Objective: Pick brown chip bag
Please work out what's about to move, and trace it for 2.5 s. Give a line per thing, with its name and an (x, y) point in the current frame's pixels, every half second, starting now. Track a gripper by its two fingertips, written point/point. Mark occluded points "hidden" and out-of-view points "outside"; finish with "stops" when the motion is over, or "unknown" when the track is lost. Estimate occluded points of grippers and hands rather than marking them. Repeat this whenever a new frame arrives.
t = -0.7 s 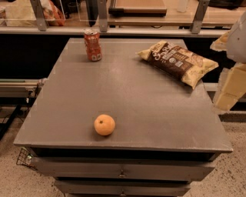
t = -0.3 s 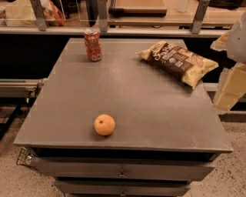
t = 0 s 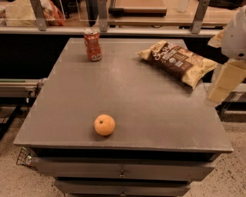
brown chip bag: (178, 63) (178, 63) (177, 63) (177, 62) (174, 61) (170, 53)
robot gripper: (210, 104)/(209, 43) (193, 84)/(203, 36) (180, 75)/(195, 38) (169, 71)/(186, 45) (166, 67)/(177, 52) (169, 54)/(177, 45)

